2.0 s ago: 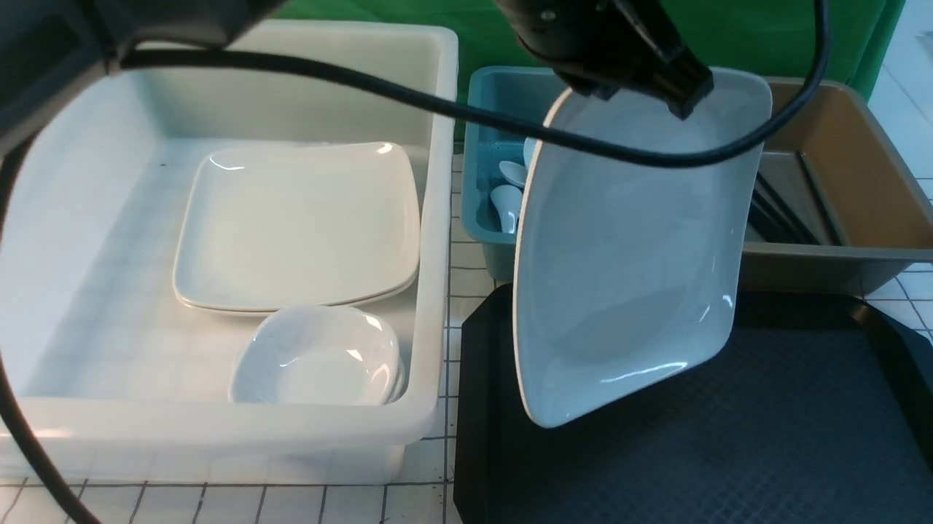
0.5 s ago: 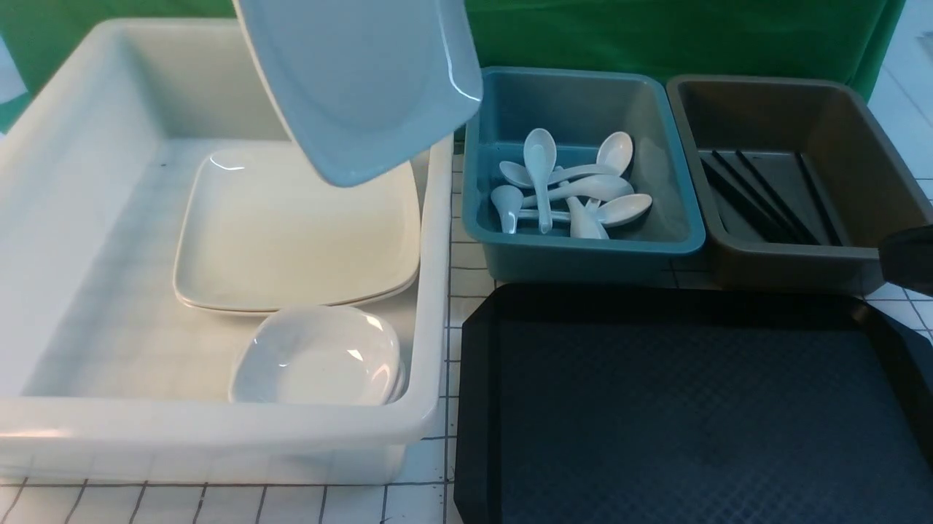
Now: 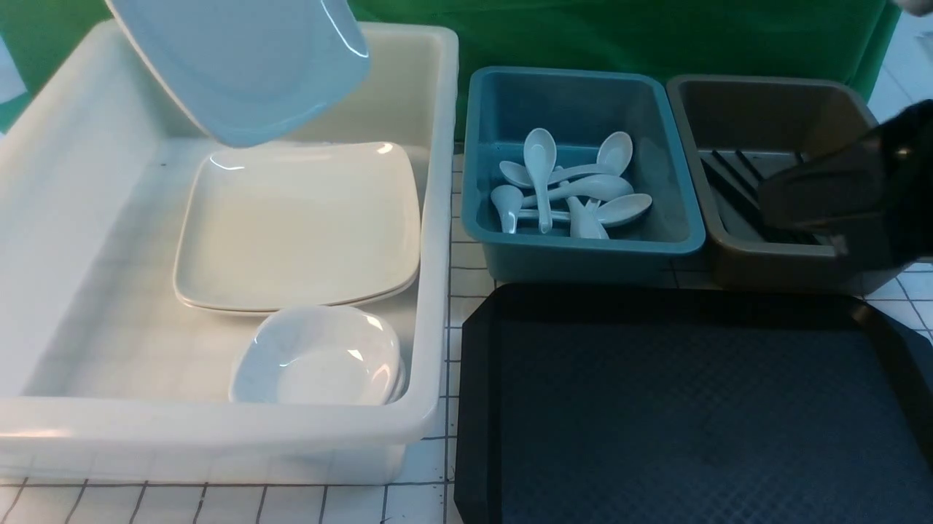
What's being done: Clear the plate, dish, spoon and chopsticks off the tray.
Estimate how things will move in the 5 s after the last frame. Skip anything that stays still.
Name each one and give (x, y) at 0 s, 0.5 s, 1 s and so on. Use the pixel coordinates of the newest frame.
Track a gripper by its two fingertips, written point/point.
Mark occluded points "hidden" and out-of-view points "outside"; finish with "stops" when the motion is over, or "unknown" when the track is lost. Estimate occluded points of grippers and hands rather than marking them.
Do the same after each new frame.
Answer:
white square plate: (226, 7) (242, 79) (268, 140) (283, 179) (290, 196) (294, 196) (300, 200) stops
robot's left gripper: outside outside (155, 56)/(159, 55) (159, 143)/(162, 141) (160, 188)/(163, 187) (163, 192)/(167, 191) (166, 201)/(171, 200) (147, 216)/(190, 209) outside outside outside
robot's right gripper: (772, 202)/(773, 201) (633, 195)/(634, 193) (631, 199)/(632, 198) (631, 199)/(632, 199) (630, 200)/(631, 199) (557, 117)/(558, 116) (484, 79)/(485, 79) (468, 86)/(469, 85) outside outside outside

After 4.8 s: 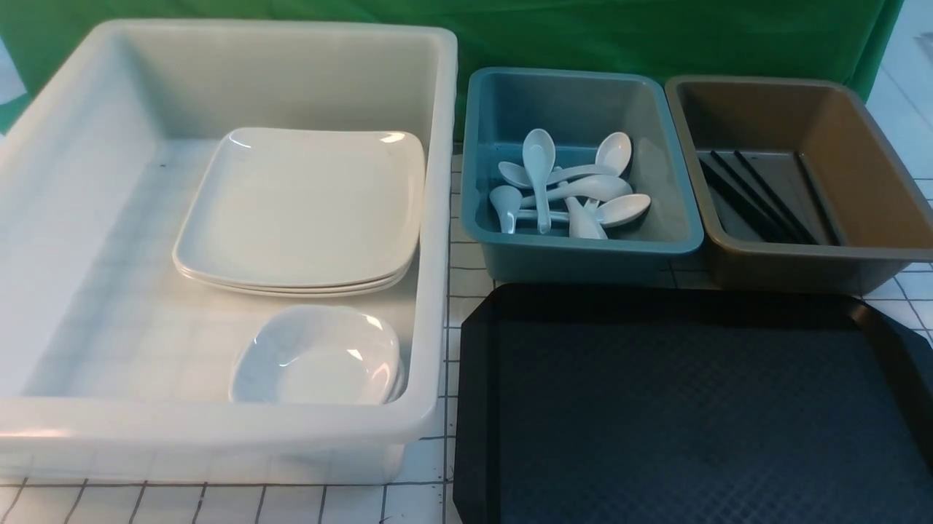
robot's left gripper: outside outside outside (9, 439)/(11, 439) (3, 462)/(5, 462) stops

